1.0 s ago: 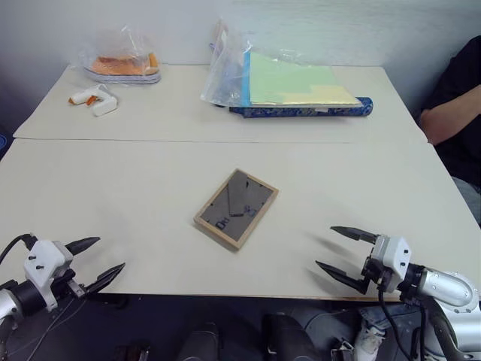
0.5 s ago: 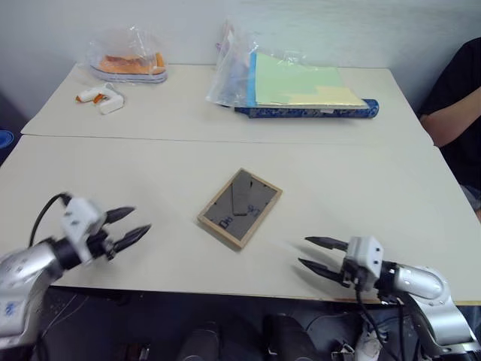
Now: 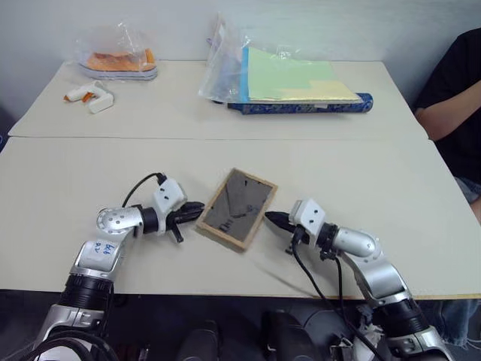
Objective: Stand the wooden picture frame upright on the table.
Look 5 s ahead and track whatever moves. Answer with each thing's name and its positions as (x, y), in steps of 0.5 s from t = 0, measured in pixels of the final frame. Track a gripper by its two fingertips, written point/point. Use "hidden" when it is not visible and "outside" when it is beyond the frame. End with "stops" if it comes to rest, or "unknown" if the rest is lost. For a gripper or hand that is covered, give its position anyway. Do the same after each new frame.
wooden picture frame: (237, 209) (239, 209) (241, 208) (242, 208) (240, 199) (239, 191) (242, 191) (224, 191) (238, 194) (254, 178) (274, 159)
left gripper: (204, 205)/(204, 210) (198, 220)/(202, 227) (216, 219)/(213, 221) (234, 217)/(226, 221) (241, 219)/(236, 223) (240, 216)/(236, 220) (240, 217)/(237, 221) (217, 209)/(214, 214) (232, 208)/(228, 213) (203, 198)/(207, 210) (166, 187)/(180, 209)
right gripper: (265, 213)/(265, 215) (277, 211)/(277, 213) (276, 226)/(275, 229) (267, 225)/(267, 227) (275, 214)/(272, 222) (263, 191)/(258, 213) (245, 181)/(240, 217) (288, 162)/(281, 203) (253, 171)/(252, 199) (262, 179)/(262, 189) (273, 183)/(276, 178)

